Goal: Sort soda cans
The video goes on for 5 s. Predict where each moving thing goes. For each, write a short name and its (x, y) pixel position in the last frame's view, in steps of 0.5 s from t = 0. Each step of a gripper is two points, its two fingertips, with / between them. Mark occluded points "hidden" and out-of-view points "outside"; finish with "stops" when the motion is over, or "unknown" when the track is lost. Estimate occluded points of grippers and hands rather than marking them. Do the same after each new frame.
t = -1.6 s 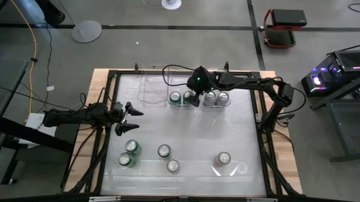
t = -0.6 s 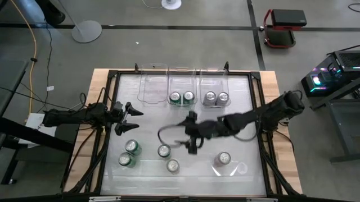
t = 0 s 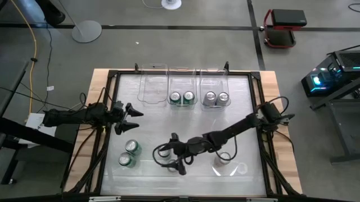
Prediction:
robot's right gripper: (161, 166)/(159, 151) (160, 156)/(161, 142) (160, 153)/(163, 140) (161, 153)/(163, 140) (157, 151)/(159, 138) (158, 156)/(161, 143) (160, 155)/(162, 142) (161, 157)/(161, 144) (161, 157)/(162, 145) (160, 155)/(160, 145) (162, 149)/(162, 138)

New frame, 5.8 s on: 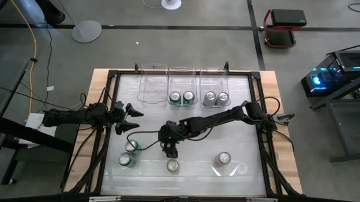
green soda can: (166, 143) (171, 119) (176, 95) (183, 81) (187, 85) (189, 86) stops
robot's left gripper: (143, 115)/(140, 125) (144, 115)/(140, 125) (144, 115)/(140, 126) (144, 115)/(140, 126) (144, 115)/(140, 126) (144, 115)/(140, 126) (144, 118)/(139, 129) (142, 119)/(136, 131) (142, 118)/(136, 129) (141, 107)/(138, 117) (140, 105)/(139, 116)
robot's right gripper: (163, 150)/(163, 138) (167, 145)/(167, 133) (169, 97)/(172, 85) (180, 83)/(184, 74) (183, 89)/(187, 81) (184, 89)/(189, 80) (177, 84)/(181, 73) (166, 129)/(165, 115) (165, 134)/(166, 119) (166, 136)/(166, 120) (167, 136)/(169, 121)

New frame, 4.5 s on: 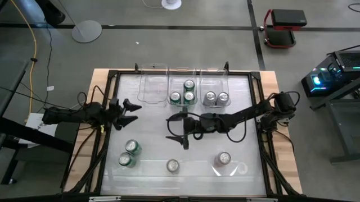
green soda can: (133, 148) (133, 148) (133, 148) (133, 148) (133, 148) (133, 148) (133, 148) (136, 146) (153, 136) (171, 126) (178, 123)
robot's left gripper: (141, 107)/(138, 117) (140, 105)/(139, 116) (137, 121)/(141, 134) (126, 137)/(134, 148) (123, 141)/(133, 150) (127, 141)/(137, 150) (129, 140)/(137, 150) (135, 136)/(141, 145) (162, 118)/(166, 127) (177, 114)/(179, 124) (178, 111)/(180, 123)
robot's right gripper: (166, 136)/(166, 120) (167, 136)/(169, 121) (169, 138)/(171, 123) (171, 141)/(172, 126) (171, 142)/(172, 127) (171, 142)/(172, 127) (171, 142)/(172, 127) (179, 137)/(183, 122) (197, 122)/(206, 110) stops

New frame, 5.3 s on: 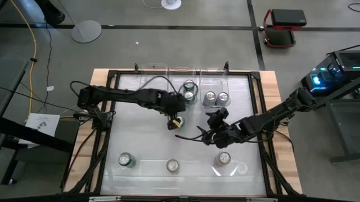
green soda can: (178, 123) (178, 123) (178, 123) (178, 123) (178, 122) (178, 116) (176, 106) (176, 97) (176, 88) stops
robot's left gripper: (178, 107)/(180, 119) (155, 98)/(159, 111) (145, 105)/(150, 116) (146, 109)/(151, 119) stops
robot's right gripper: (197, 125)/(205, 113) (181, 138)/(184, 124) (175, 127)/(179, 114) (173, 125)/(178, 113) (173, 126)/(177, 117) (171, 115)/(175, 105) (170, 111)/(174, 102) (171, 76)/(176, 69) (169, 80)/(174, 74) (170, 86)/(175, 80) (171, 89)/(175, 82)

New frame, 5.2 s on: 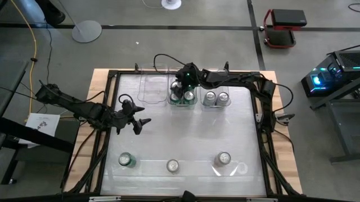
green soda can: (127, 160) (127, 160) (127, 160) (127, 160) (128, 160) (134, 153) (156, 117) (178, 82) (176, 67) (177, 71) (177, 75)
robot's left gripper: (145, 109)/(150, 119) (144, 108)/(150, 118) (137, 130)/(137, 144) (120, 151)/(121, 164) (126, 151)/(128, 165) (129, 153)/(130, 165) (150, 136)/(152, 149) (176, 77)/(180, 90) (176, 57)/(179, 67) (175, 68)/(178, 76) (174, 72)/(178, 80)
robot's right gripper: (170, 90)/(175, 82) (170, 77)/(176, 68) (169, 106)/(174, 94) (176, 112)/(183, 102) (176, 112)/(182, 102) (176, 113)/(183, 102) (196, 113)/(204, 101) (206, 118)/(214, 107) stops

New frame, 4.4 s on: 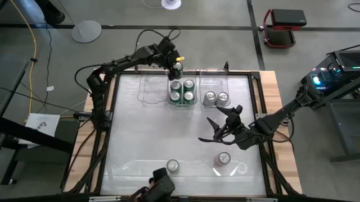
robot's left gripper: (176, 64)/(179, 73) (175, 71)/(178, 79) (174, 71)/(178, 79) (173, 71)/(177, 79) (172, 69)/(177, 78) (170, 65)/(173, 76) (165, 105)/(164, 119) (160, 130)/(158, 145) (162, 141)/(160, 155) stops
robot's right gripper: (207, 117)/(216, 107) (207, 118)/(216, 107) (207, 118)/(216, 107) (207, 118)/(216, 107) (207, 118)/(216, 107) (208, 119)/(216, 109) (189, 149)/(193, 137) (176, 171)/(172, 157) (173, 173)/(169, 160) stops

